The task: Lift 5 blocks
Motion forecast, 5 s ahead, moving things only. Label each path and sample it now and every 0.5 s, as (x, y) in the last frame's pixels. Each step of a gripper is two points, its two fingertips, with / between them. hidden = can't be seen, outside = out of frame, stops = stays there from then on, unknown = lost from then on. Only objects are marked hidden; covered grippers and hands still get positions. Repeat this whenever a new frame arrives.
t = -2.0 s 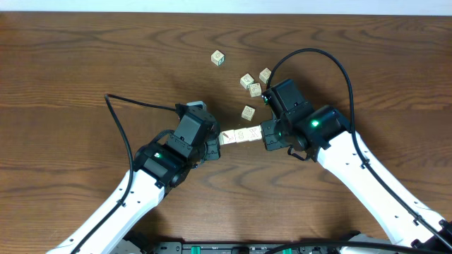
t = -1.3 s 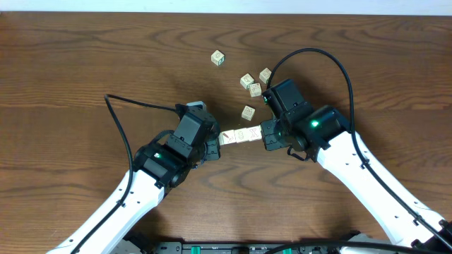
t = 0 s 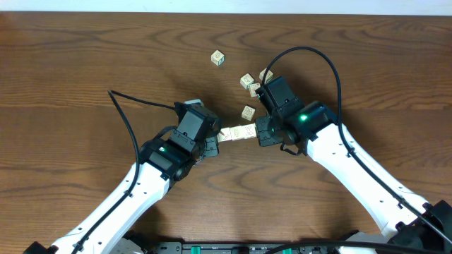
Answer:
white wooden block: (249, 131) (250, 131) (251, 131) (252, 131) (253, 130) (254, 130) (254, 133) (255, 136) (256, 138) (256, 137) (256, 133)
robot's left gripper: (206, 138)/(207, 138) (206, 136)/(207, 136) (207, 136)/(208, 136) (207, 135)/(208, 135) (207, 135)/(208, 135) (210, 134)/(211, 134) (211, 135)/(212, 135) (211, 137)/(212, 136) (214, 140)/(215, 140) (215, 139)/(216, 139) (216, 135)/(217, 135)
robot's right gripper: (264, 130)/(264, 130) (265, 130)/(265, 130) (265, 132)/(265, 132) (265, 131)/(265, 131) (265, 132)/(265, 132) (268, 130)/(268, 130) (268, 131)/(268, 131) (267, 133)/(267, 133) (269, 139)/(269, 139) (269, 139)/(269, 139) (269, 134)/(269, 134)

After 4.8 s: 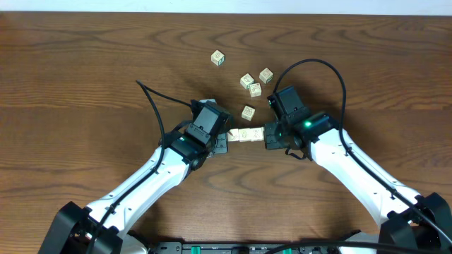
wooden block with hammer picture: (233, 135) (232, 133) (232, 133) (230, 136) (231, 138) (232, 141) (232, 143) (232, 143) (233, 144) (233, 147) (233, 151)
white wooden block: (245, 135) (244, 133) (244, 133) (242, 136) (242, 138) (243, 142) (244, 143) (244, 144) (245, 144) (244, 148) (243, 151)
white wooden block: (256, 134) (256, 132) (256, 133) (254, 136) (254, 138) (255, 142) (255, 143) (255, 144) (255, 145) (255, 148) (254, 151)
white wooden block: hidden hidden hidden (265, 135) (265, 137) (266, 141) (266, 143) (266, 143) (267, 144) (265, 147) (265, 150)
robot's left gripper: (216, 136)/(217, 136) (216, 134)/(217, 134) (216, 134)/(217, 134) (213, 137)/(214, 137) (214, 139)/(215, 139) (214, 141)/(215, 141) (216, 142)/(217, 142) (216, 143)/(217, 143) (218, 145)/(219, 145) (216, 151)/(217, 151) (218, 149)/(219, 149)
robot's right gripper: (270, 135)/(270, 135) (268, 133)/(268, 133) (268, 133)/(268, 133) (264, 137)/(264, 137) (265, 140)/(265, 140) (265, 143)/(265, 143) (266, 144)/(266, 144) (266, 145)/(266, 145) (267, 147)/(267, 147) (265, 153)/(265, 153) (266, 153)/(266, 153)

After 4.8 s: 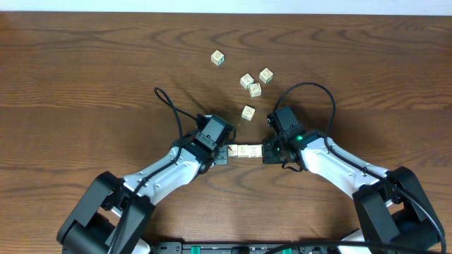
wooden block with hammer picture: (232, 151) (234, 150) (237, 153) (240, 155) (242, 152) (239, 146) stops
white wooden block: (243, 151) (244, 150) (247, 154) (251, 155) (253, 152) (250, 146) stops
white wooden block: (254, 151) (255, 150) (258, 154) (262, 155) (264, 151) (261, 145) stops
white wooden block: (264, 150) (265, 150) hidden hidden hidden (270, 140) stops
robot's left gripper: (216, 151)/(217, 151) (217, 150)/(218, 150) (218, 154)/(220, 155) (215, 156)/(223, 156) (212, 153)/(222, 154) (207, 148)/(220, 148) (199, 149)/(213, 149) (178, 104)/(204, 103) (169, 90)/(199, 91) (117, 67)/(150, 64) (105, 110)/(141, 110)
robot's right gripper: (265, 153)/(265, 153) (267, 153)/(267, 153) (273, 159)/(273, 159) (279, 158)/(281, 158) (279, 151)/(284, 151) (278, 140)/(287, 139) (291, 147)/(302, 146) (278, 93)/(311, 91) stops

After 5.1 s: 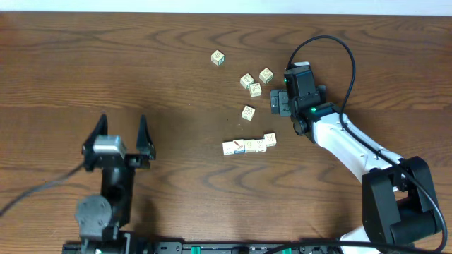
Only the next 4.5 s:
robot's left gripper: (107, 118)/(141, 118) (106, 139)/(137, 134) (113, 148)/(141, 142) stops
robot's right gripper: (278, 94)/(311, 92) (278, 94)/(311, 92) (278, 94)/(311, 92) (278, 94)/(311, 92) (290, 89)/(329, 85) (345, 113)/(389, 120) (368, 133)/(408, 147) (357, 140)/(395, 154) (340, 141)/(379, 147) (340, 141)/(378, 147)

